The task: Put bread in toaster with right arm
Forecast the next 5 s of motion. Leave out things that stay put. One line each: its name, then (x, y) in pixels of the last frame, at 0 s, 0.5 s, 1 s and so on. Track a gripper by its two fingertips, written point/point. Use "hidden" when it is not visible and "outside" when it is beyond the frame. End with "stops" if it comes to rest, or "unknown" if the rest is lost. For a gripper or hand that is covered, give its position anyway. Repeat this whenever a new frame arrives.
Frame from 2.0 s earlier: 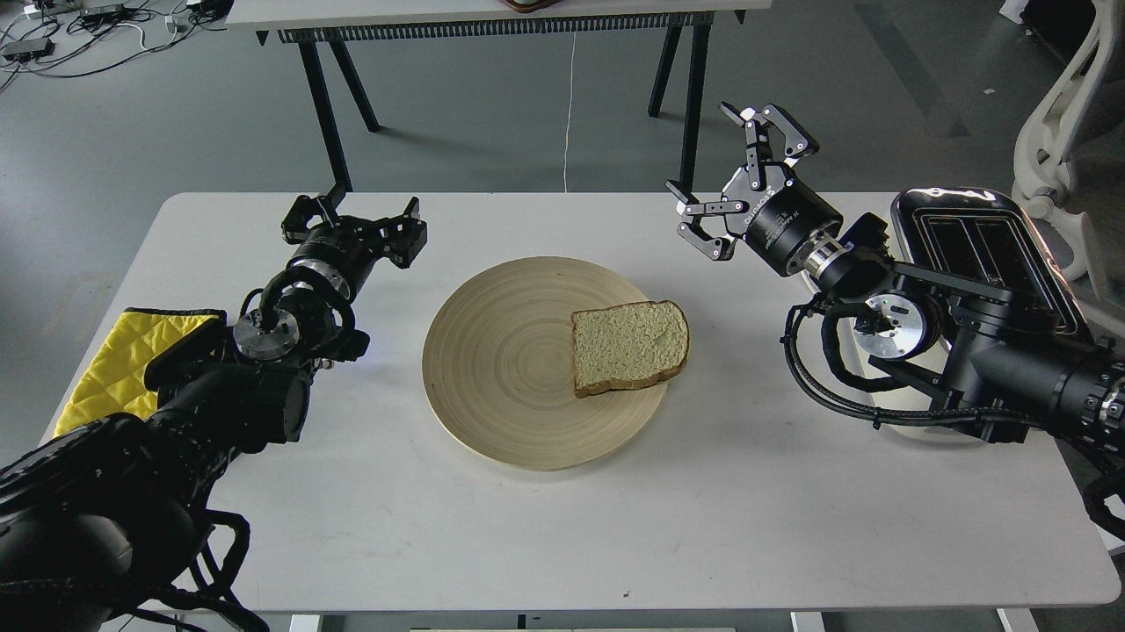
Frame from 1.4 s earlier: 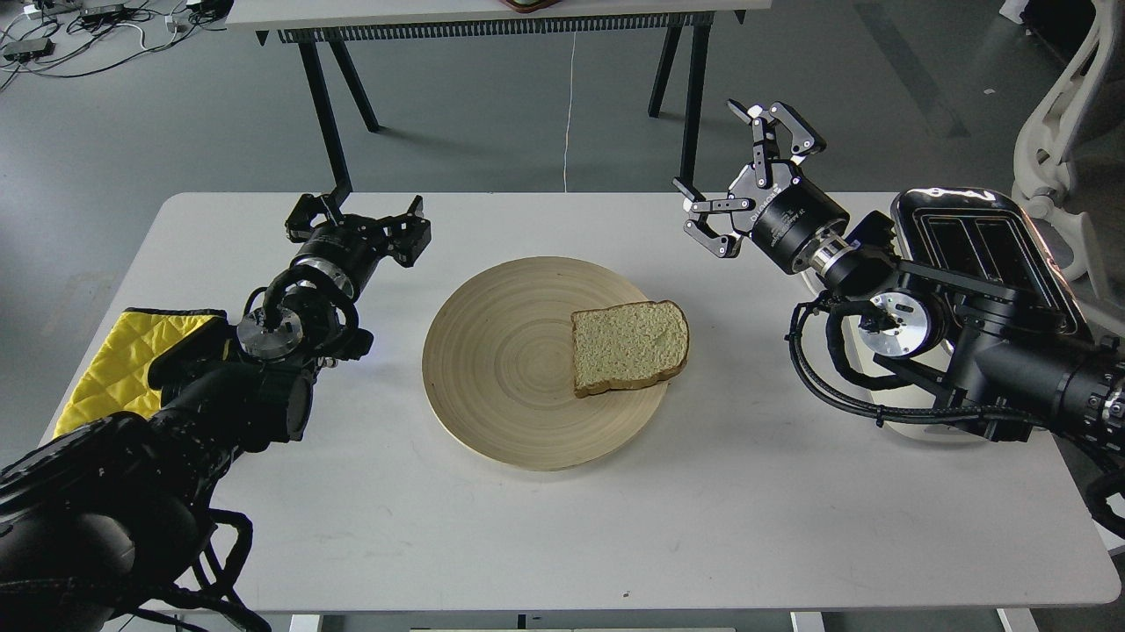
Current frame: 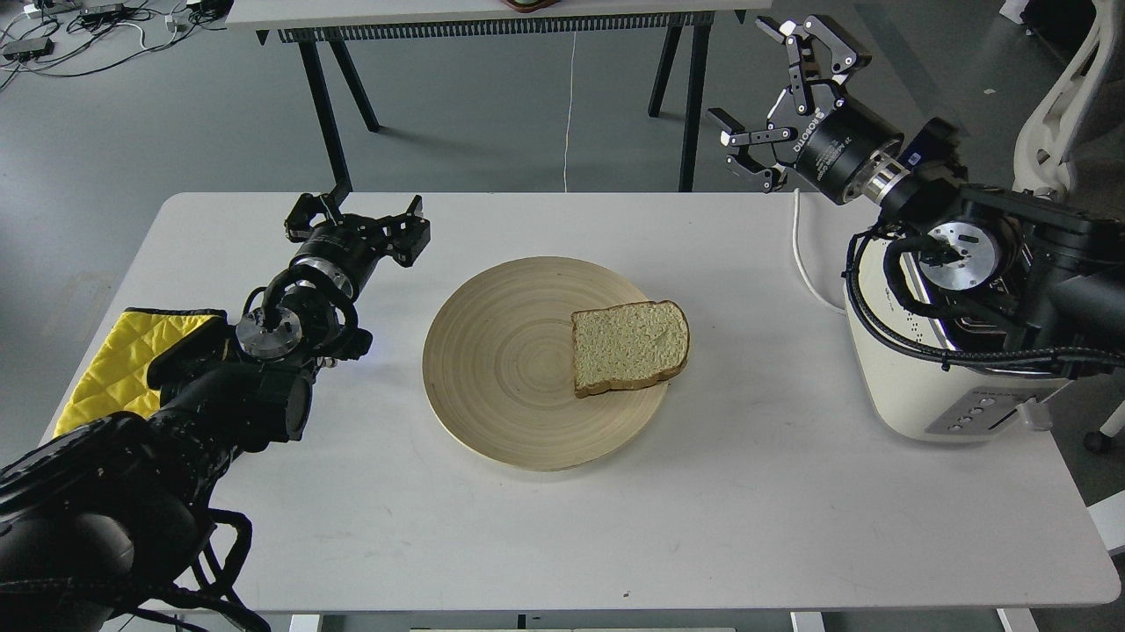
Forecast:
robot's right gripper: (756, 38)/(709, 119) (738, 94)/(757, 162) (731, 211)/(782, 241) (681, 296)/(734, 317) (678, 328)/(733, 347) (679, 340)/(717, 353) (682, 346)/(715, 356) (685, 350)/(710, 358) (687, 349)/(701, 353) (682, 344)/(689, 347) (674, 335)/(678, 337)

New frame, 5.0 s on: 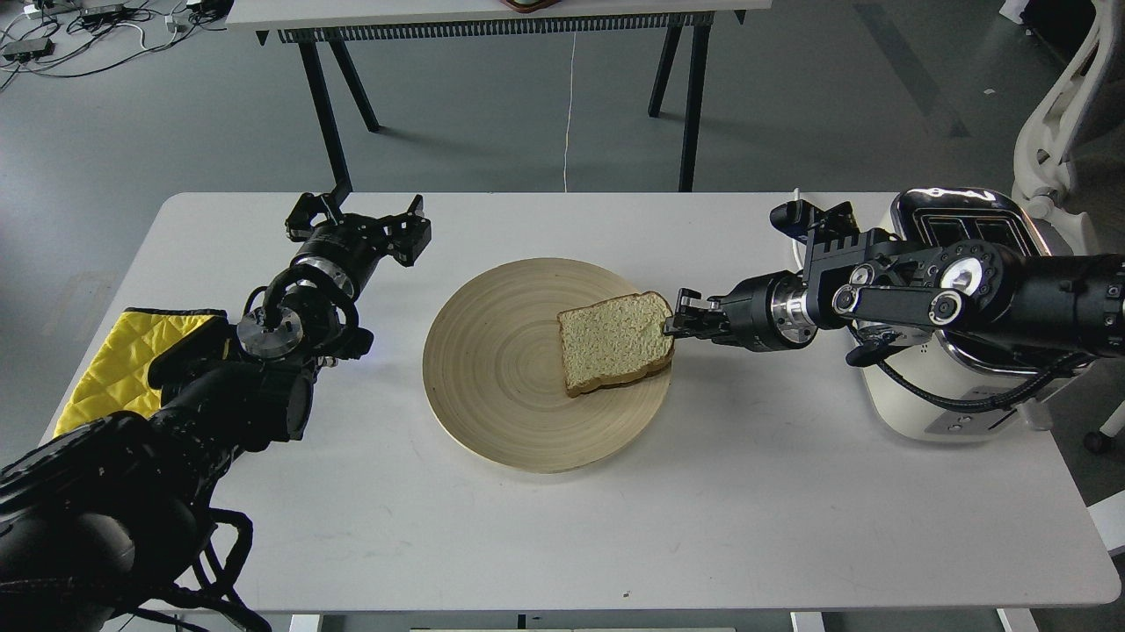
slice of bread: (615, 341) (602, 316) (636, 256) (706, 172) (776, 88) (882, 90) (959, 129) (997, 152) (1028, 165) (1021, 199) (1021, 218)
robot's right gripper: (674, 335)/(678, 336) (656, 307)/(659, 308) (658, 264)/(660, 266) (686, 184)/(688, 186) (820, 69)/(823, 71) (963, 75)/(965, 76) (1034, 107)/(1037, 107) (1092, 140)/(1094, 141) (1123, 148)/outside (1108, 189)/(1111, 189) (1102, 198)/(1105, 198)

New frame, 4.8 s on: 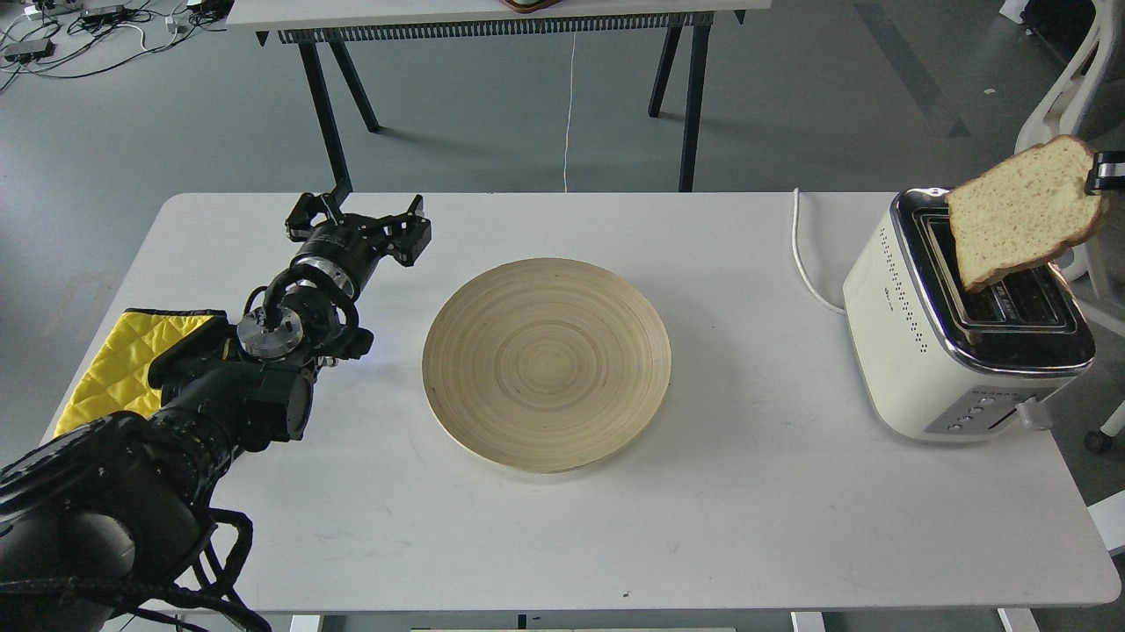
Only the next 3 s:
slice of bread: (1025, 211) (1013, 234) (1012, 247) (983, 260) (976, 266) stops
robot's right gripper: (1106, 193)/(1109, 193) (1091, 220)/(1094, 220) (1075, 236)/(1104, 236) (1033, 231)/outside (794, 138)/(852, 177) (682, 52)/(667, 139) (730, 87)/(689, 162)

